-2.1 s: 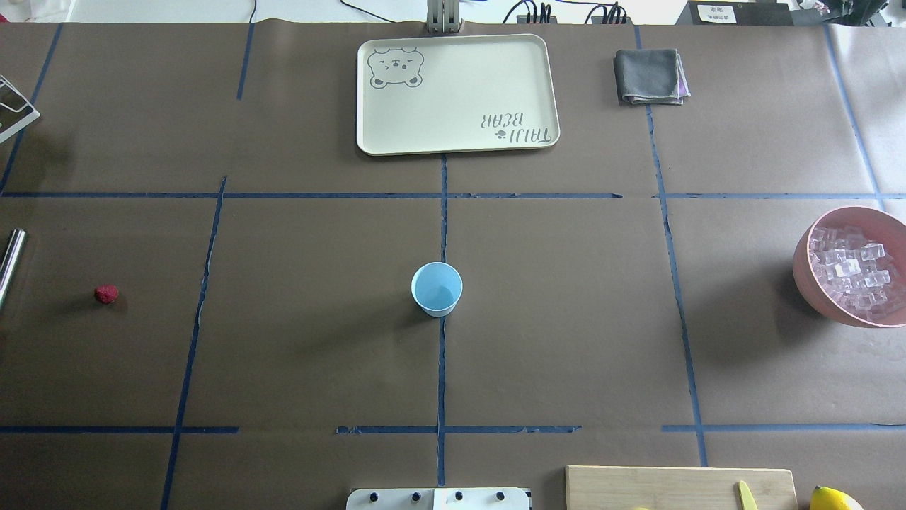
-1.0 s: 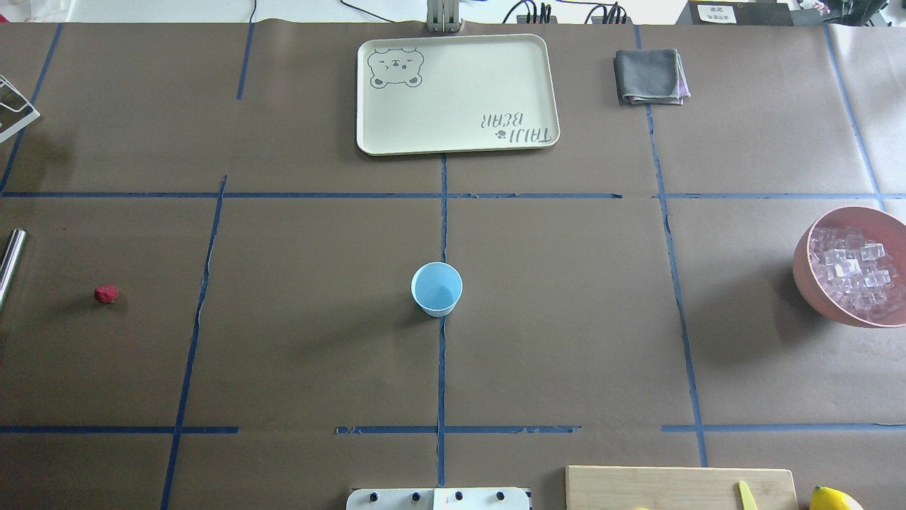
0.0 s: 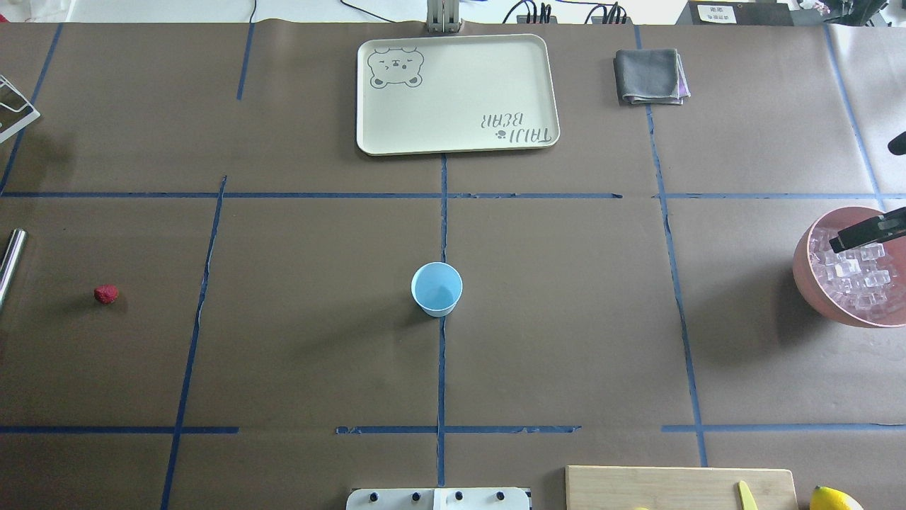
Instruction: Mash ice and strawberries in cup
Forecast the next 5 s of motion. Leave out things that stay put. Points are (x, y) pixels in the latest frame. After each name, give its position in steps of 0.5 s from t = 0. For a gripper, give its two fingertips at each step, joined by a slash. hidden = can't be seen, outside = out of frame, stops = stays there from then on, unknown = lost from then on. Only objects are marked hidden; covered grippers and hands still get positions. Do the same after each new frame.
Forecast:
clear ice cube: (834, 272) (834, 272) (834, 272) (834, 272) (834, 272) (833, 267) (829, 253) (826, 239) (740, 197) (589, 207) hidden
robot's right gripper: (835, 246)/(880, 235) (829, 258)/(870, 246) (828, 265)/(866, 254) (824, 273)/(860, 261) (827, 276)/(858, 266) (835, 279)/(857, 272) (841, 278)/(852, 274) (832, 251)/(843, 247) (738, 206)/(750, 204) (587, 213)/(601, 211) (470, 258)/(484, 258)

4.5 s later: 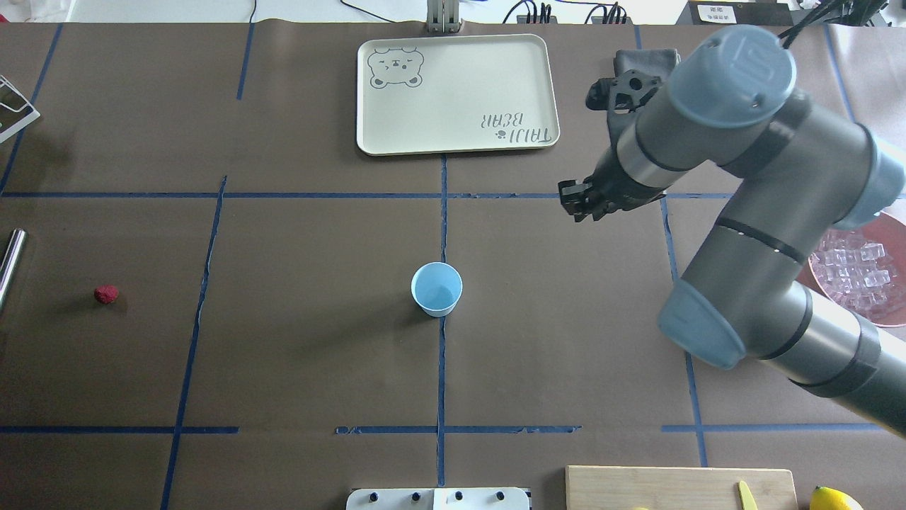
clear ice cube: (575, 208) hidden hidden hidden hidden (440, 296) stops
robot's right gripper: (575, 217)/(588, 216) (461, 262)/(476, 262) (420, 281)/(435, 281) (431, 291)/(445, 291) (410, 291)/(466, 290) (494, 251)/(554, 246) (693, 218)/(751, 200) (824, 256)/(875, 234) (843, 273)/(890, 253) (851, 279)/(897, 261) (858, 285)/(899, 269)

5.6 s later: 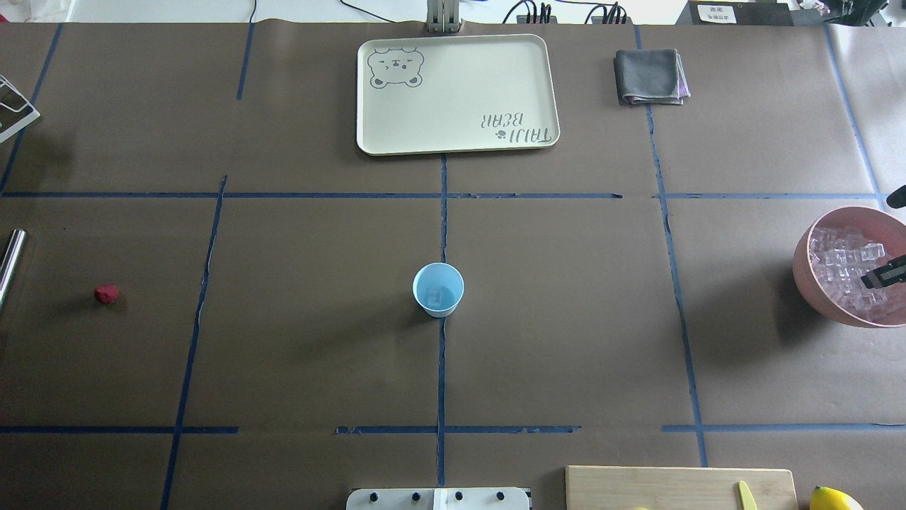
clear ice cube: (866, 281) (815, 262) (709, 229) (582, 230) hidden hidden hidden hidden (433, 293) stops
robot's right gripper: (866, 282)/(880, 277) (852, 273)/(864, 268) (741, 227)/(754, 224) (575, 229)/(590, 227) (461, 265)/(477, 265) (435, 284)/(451, 285) (432, 288)/(452, 288) (414, 284)/(472, 284) (496, 233)/(554, 228) (662, 197)/(717, 180) (799, 222)/(848, 200)

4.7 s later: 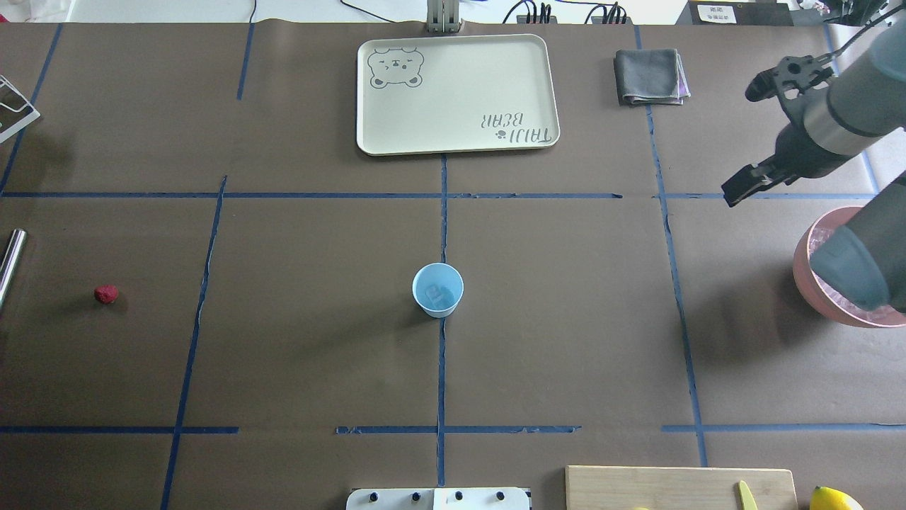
clear ice cube: hidden (871, 252) (871, 252) (871, 252) (871, 252) (866, 253) (857, 247) (771, 199) (631, 200) (526, 224) hidden
robot's right gripper: (725, 201)/(778, 181) (825, 240)/(873, 217) (859, 260)/(903, 240) (861, 260)/(899, 245) (861, 261)/(892, 249) (865, 259)/(880, 253) (858, 252)/(870, 247) (781, 203)/(793, 199) (632, 202)/(645, 200) (514, 229)/(528, 228) (444, 257)/(458, 257)

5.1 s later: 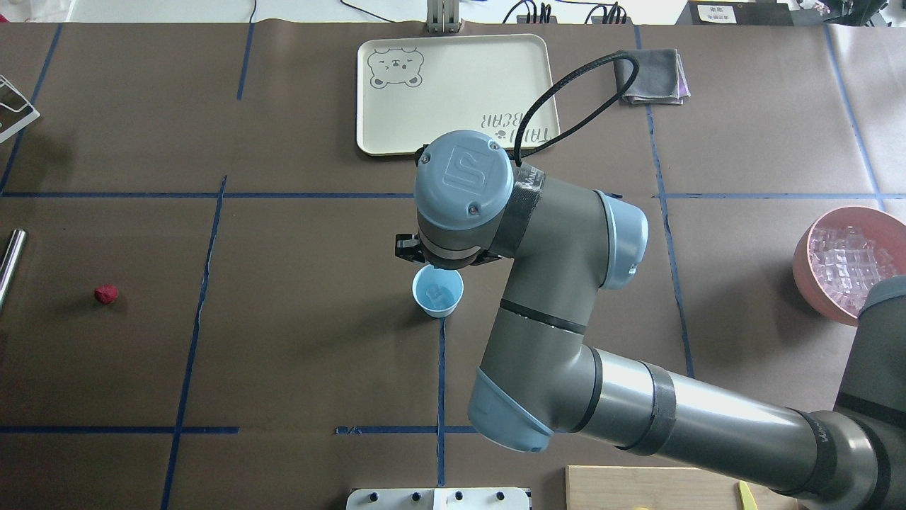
robot's left gripper: outside outside outside outside outside outside outside outside outside (11, 252)/(64, 256) (61, 286)/(113, 290)
robot's right gripper: (439, 262)/(453, 262) (432, 284)/(446, 284) (419, 288)/(459, 288) (429, 249)/(488, 250) (544, 171)/(603, 167) (732, 145)/(786, 130) outside outside outside stops

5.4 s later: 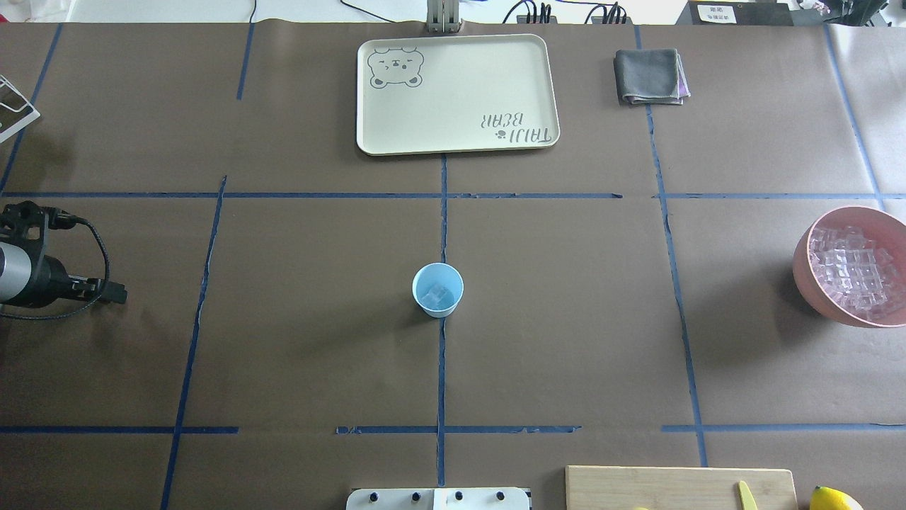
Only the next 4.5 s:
red strawberry: hidden (106, 295) (106, 295) (110, 293) (146, 270) hidden hidden hidden hidden (439, 289)
robot's left gripper: (72, 293)/(122, 298) (92, 297)/(113, 299) (95, 297)/(113, 299) (100, 295)/(117, 297) (131, 275)/(149, 276) (222, 232)/(241, 233) (343, 266)/(363, 265) (393, 294)/(414, 292) (423, 287)/(443, 284) (406, 286)/(457, 278)

